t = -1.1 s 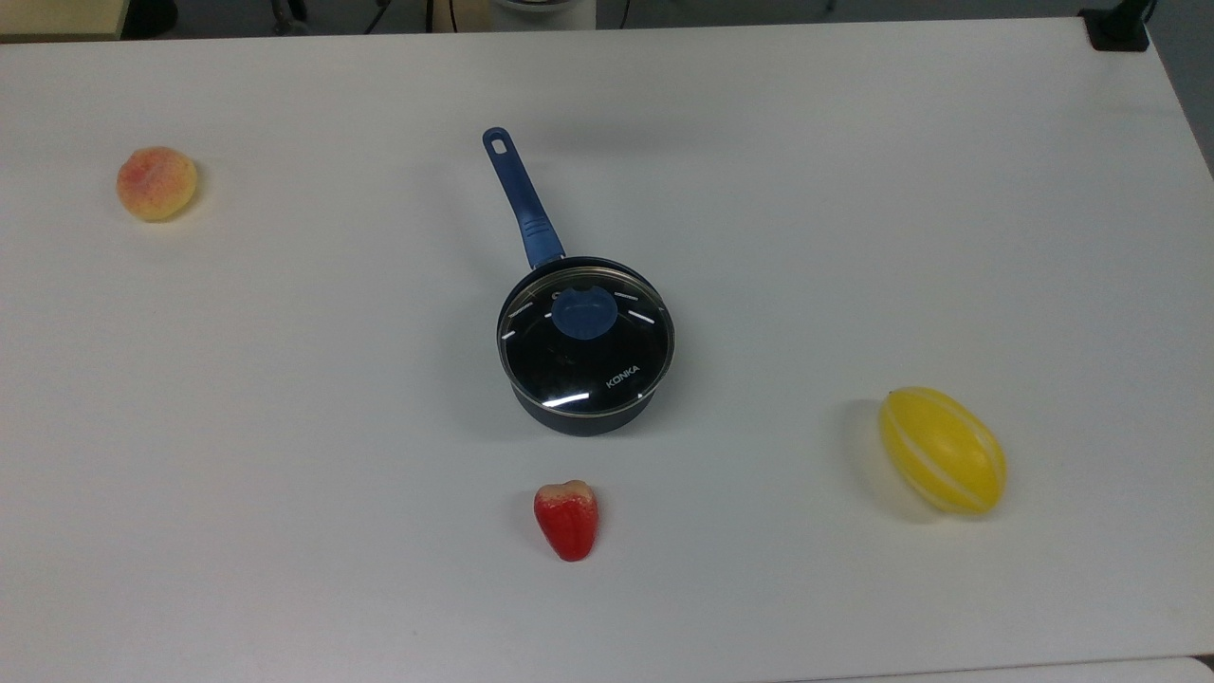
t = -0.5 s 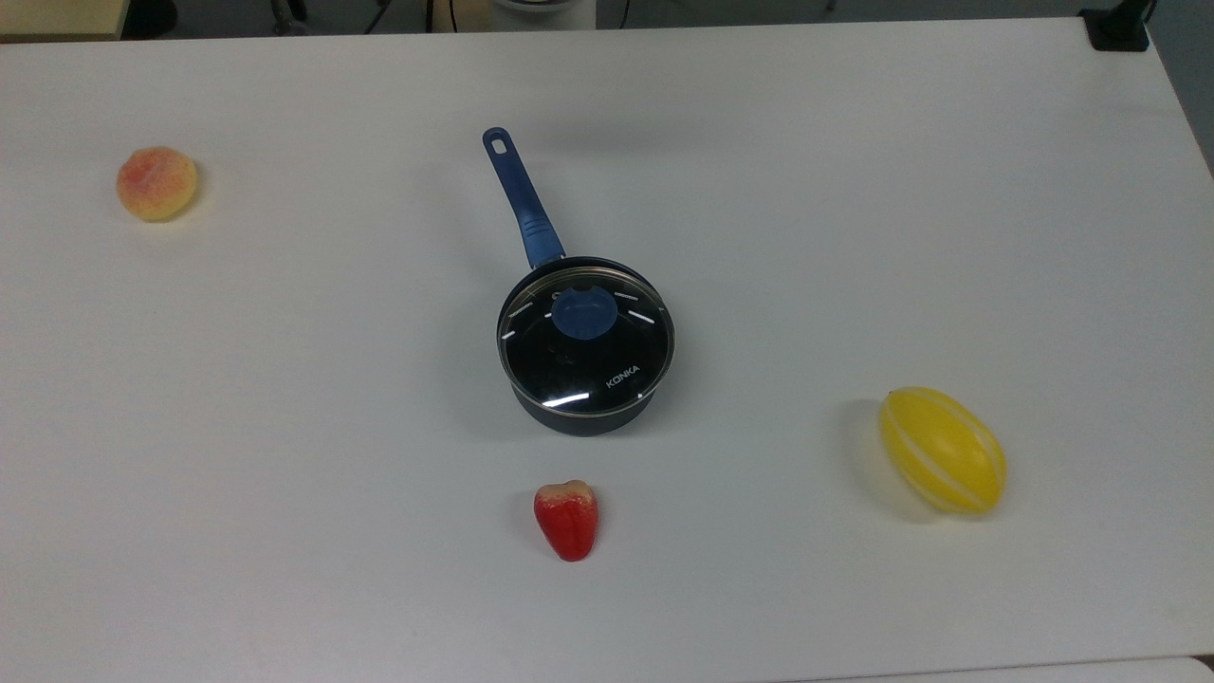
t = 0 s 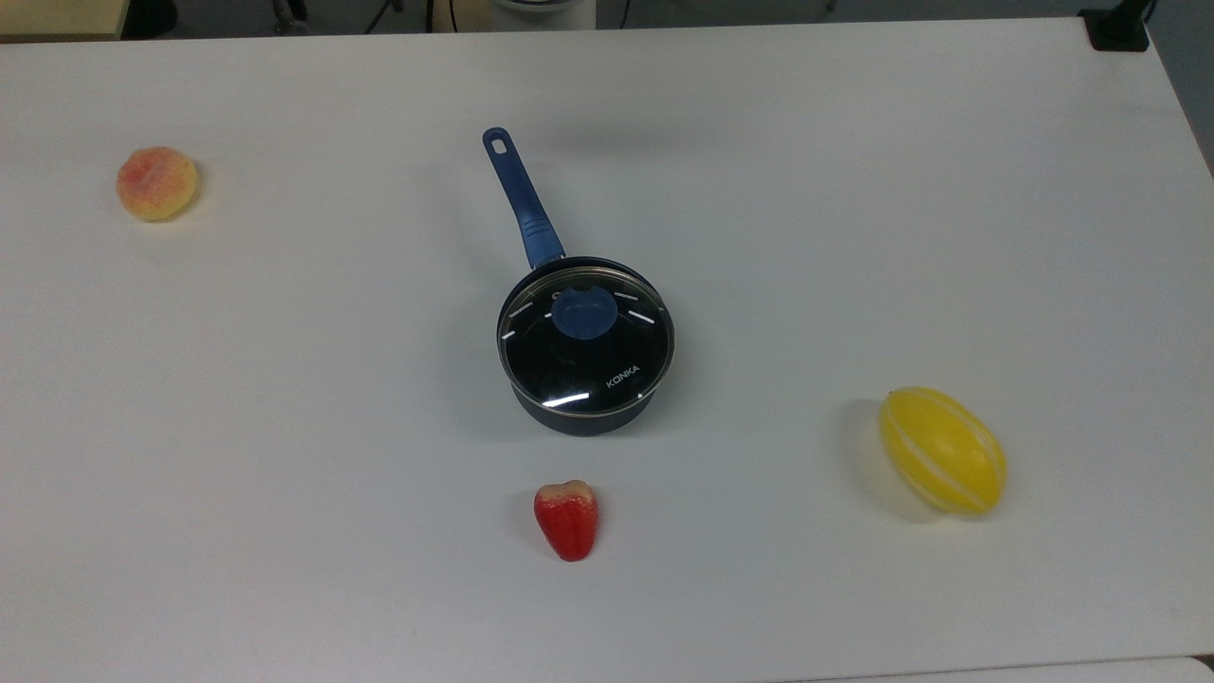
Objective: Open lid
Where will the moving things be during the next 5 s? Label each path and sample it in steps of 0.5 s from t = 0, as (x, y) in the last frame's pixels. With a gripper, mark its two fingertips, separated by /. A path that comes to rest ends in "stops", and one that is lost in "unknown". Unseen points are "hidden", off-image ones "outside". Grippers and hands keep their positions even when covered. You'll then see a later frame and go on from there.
glass lid with blue knob: (586, 338) (586, 338) (586, 338) (586, 338) (586, 338) (588, 338) (597, 339) (611, 337) (608, 330) (583, 289) (515, 174)
gripper: (405, 7)/outside (472, 68)/(576, 55) (498, 148)/(603, 144) (514, 232)/(614, 229) (542, 293)/(636, 291) (541, 310)/(632, 312) (561, 324)/(620, 325) (563, 324)/(621, 326) (562, 321)/(621, 322) (538, 273)/(599, 274) (456, 159)/(520, 159)

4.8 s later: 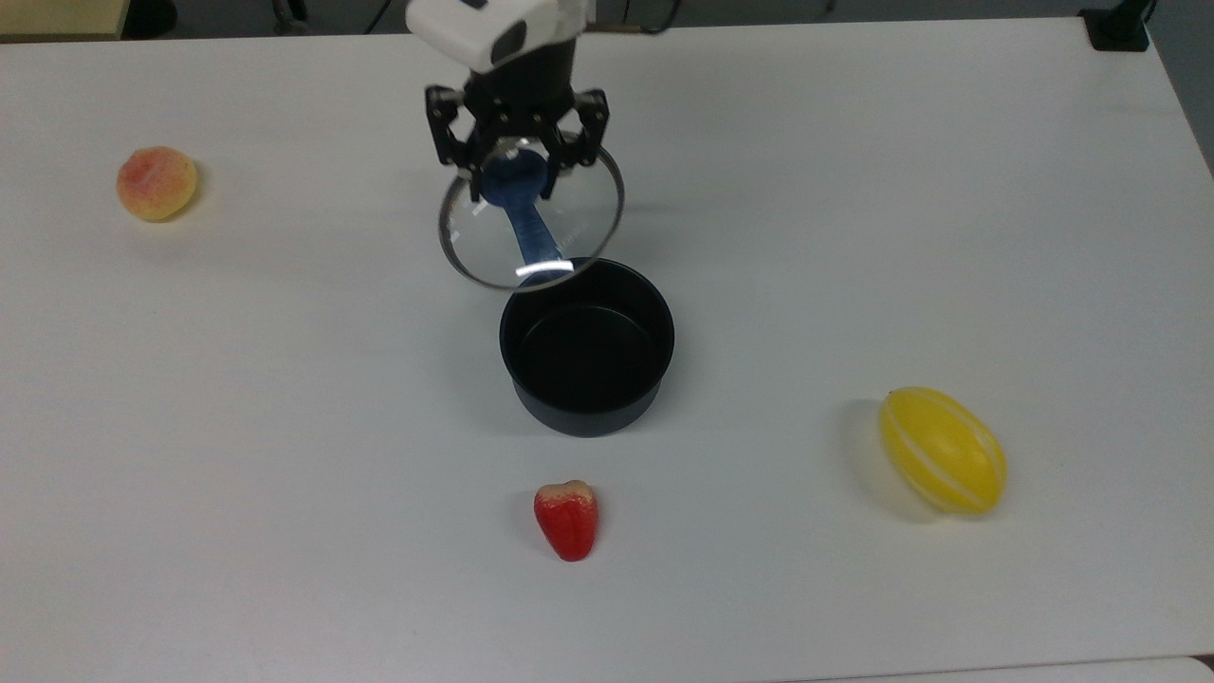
glass lid with blue knob: (531, 212) (479, 92) (495, 51) (545, 74) (570, 132) (574, 155) (573, 168) stops
gripper: (479, 196)/(542, 196) (424, 80)/(485, 77) (449, 35)/(502, 29) (517, 66)/(562, 54) (542, 127)/(586, 119) (543, 150)/(588, 147) (542, 144)/(609, 140) (557, 116)/(634, 115) outside outside (458, 11)/(566, 0)

